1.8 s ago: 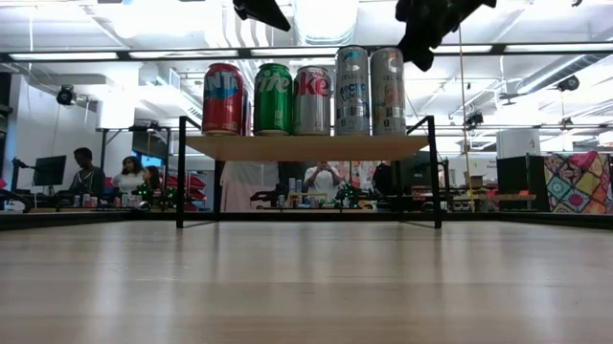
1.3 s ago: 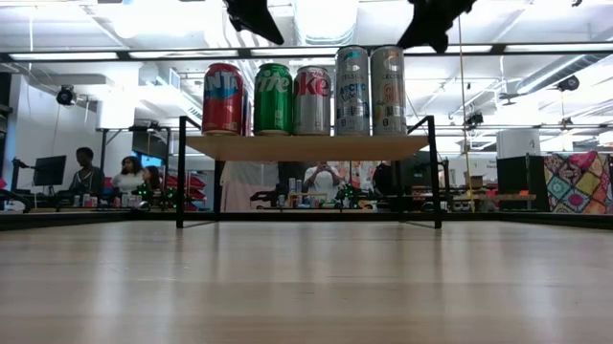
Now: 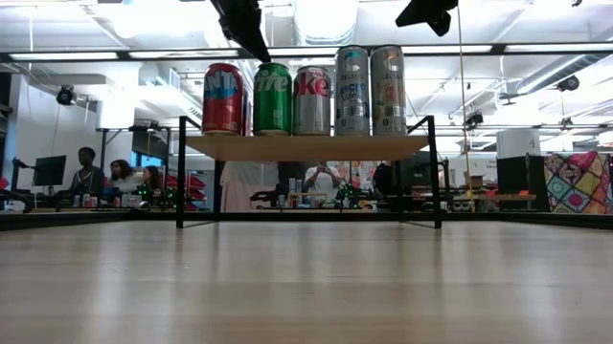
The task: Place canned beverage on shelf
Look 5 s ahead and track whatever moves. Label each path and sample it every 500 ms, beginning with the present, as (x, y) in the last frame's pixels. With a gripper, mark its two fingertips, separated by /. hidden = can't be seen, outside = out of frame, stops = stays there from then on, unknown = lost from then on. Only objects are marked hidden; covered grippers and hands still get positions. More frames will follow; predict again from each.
robot's left gripper: (268, 61)/(268, 61) (263, 65)/(263, 65) (272, 48)/(272, 48) (273, 67)/(273, 67) (266, 70)/(266, 70) (264, 44)/(264, 44) outside outside outside outside outside
robot's right gripper: (394, 23)/(394, 23) (394, 24)/(394, 24) (395, 24)/(395, 24) (396, 26)/(396, 26) (397, 26)/(397, 26) (401, 13)/(401, 13) outside outside outside outside outside

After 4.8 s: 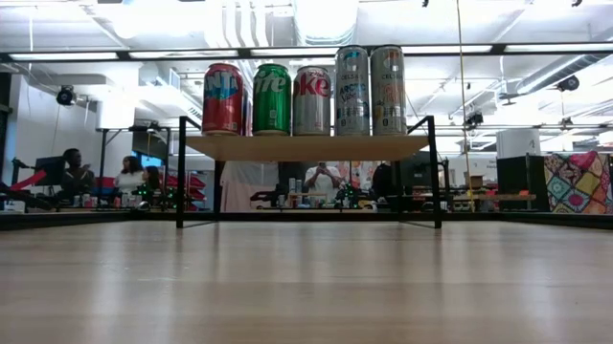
green Sprite can: hidden hidden hidden hidden hidden hidden hidden hidden (258, 20) (254, 50) (255, 78)
robot's left gripper: outside outside outside outside outside outside outside outside outside (244, 36)/(256, 37) (250, 78)/(258, 81)
robot's right gripper: outside outside outside outside outside outside outside outside outside outside (391, 3)/(391, 3)

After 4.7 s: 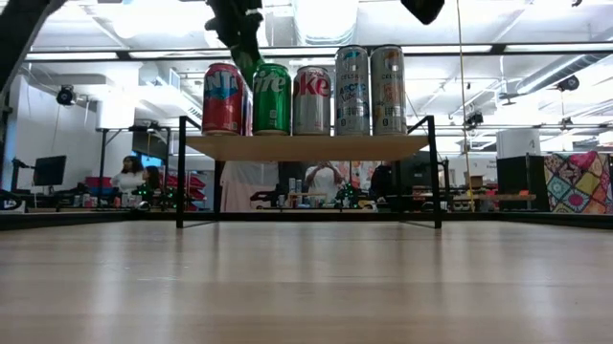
green Sprite can: (252, 71) (257, 83) (262, 96) (264, 87) (267, 64) (262, 11) (185, 74) (137, 154) (141, 175) (150, 180) (150, 180)
robot's left gripper: (244, 57)/(255, 58) (253, 85)/(261, 89) (260, 84)/(266, 87) (258, 85)/(264, 88) (258, 47)/(266, 49) outside (202, 58)/(190, 38) (156, 151)/(137, 148) (164, 156)/(144, 157) (207, 85)/(186, 76) outside
robot's right gripper: outside (391, 2)/(391, 2) (393, 4)/(393, 4) (394, 5)/(394, 5) (391, 11)/(391, 11) (392, 11)/(392, 11) outside outside outside outside (310, 30)/(310, 30)

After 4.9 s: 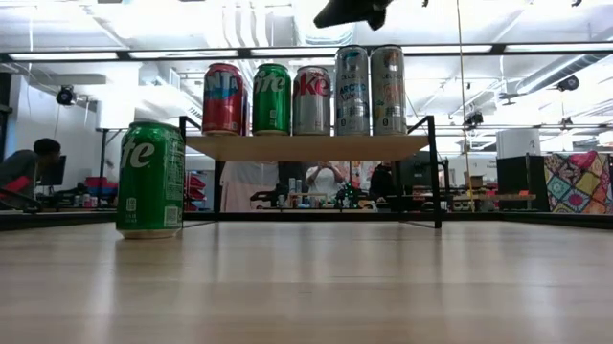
robot's right gripper: (318, 21)/(318, 21) (282, 61)/(282, 61) (276, 67)/(276, 67) (281, 70)/(281, 70) (279, 69)/(279, 69) (263, 32)/(263, 32) (265, 67)/(265, 67) (264, 79)/(264, 79) (268, 86)/(268, 86) (269, 95)/(269, 95) (270, 98)/(271, 98)

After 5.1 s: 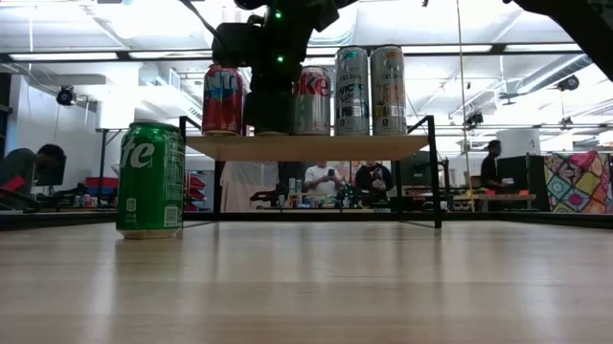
robot's left gripper: outside outside outside outside outside outside (268, 21)/(268, 21) (281, 64)/(281, 64) (273, 66)/(273, 66) (270, 70)/(270, 70) (271, 73)/(271, 73)
robot's right gripper: (270, 98)/(270, 98) (267, 95)/(267, 95) (250, 12)/(250, 12) (266, 34)/(266, 34) (270, 45)/(270, 45) outside outside outside stops

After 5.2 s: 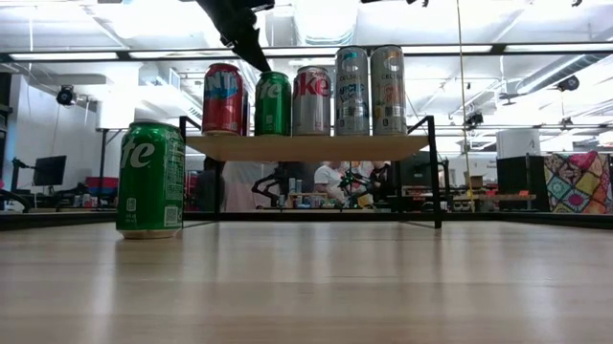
robot's left gripper: (269, 74)/(269, 74) (268, 75)/(268, 75) (272, 66)/(272, 66) (272, 66)/(272, 66) (276, 63)/(276, 63) (279, 64)/(279, 64) (277, 74)/(277, 74) (274, 71)/(274, 71) (275, 63)/(275, 63) (273, 72)/(273, 72) (272, 74)/(272, 74)
robot's right gripper: (360, 0)/(360, 0) (360, 1)/(360, 1) (361, 10)/(361, 10) (360, 7)/(360, 7) (360, 8)/(360, 8) (361, 10)/(361, 10) (361, 10)/(361, 10) (361, 10)/(361, 10) (362, 12)/(362, 12) (361, 12)/(361, 12) (356, 21)/(356, 21)

